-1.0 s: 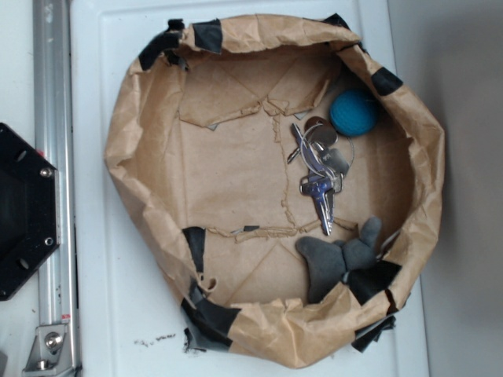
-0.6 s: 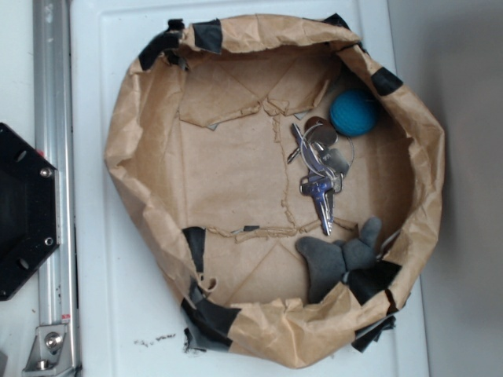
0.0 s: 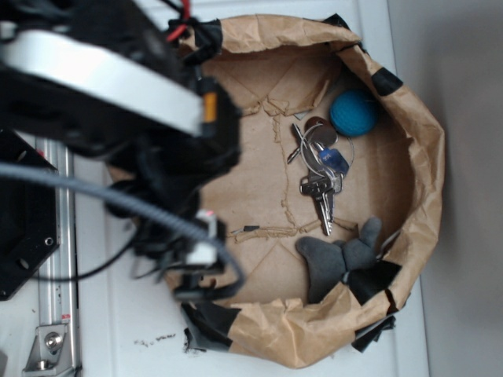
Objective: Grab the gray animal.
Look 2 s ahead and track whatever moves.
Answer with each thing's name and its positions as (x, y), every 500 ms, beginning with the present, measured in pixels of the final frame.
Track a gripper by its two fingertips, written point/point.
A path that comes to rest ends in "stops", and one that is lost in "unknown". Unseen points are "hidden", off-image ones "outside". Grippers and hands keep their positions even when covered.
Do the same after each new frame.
robot's right gripper: (213, 147)/(207, 253) (301, 146)/(299, 231) (358, 232)/(349, 311) (370, 246)/(363, 306) (340, 239)/(333, 295)

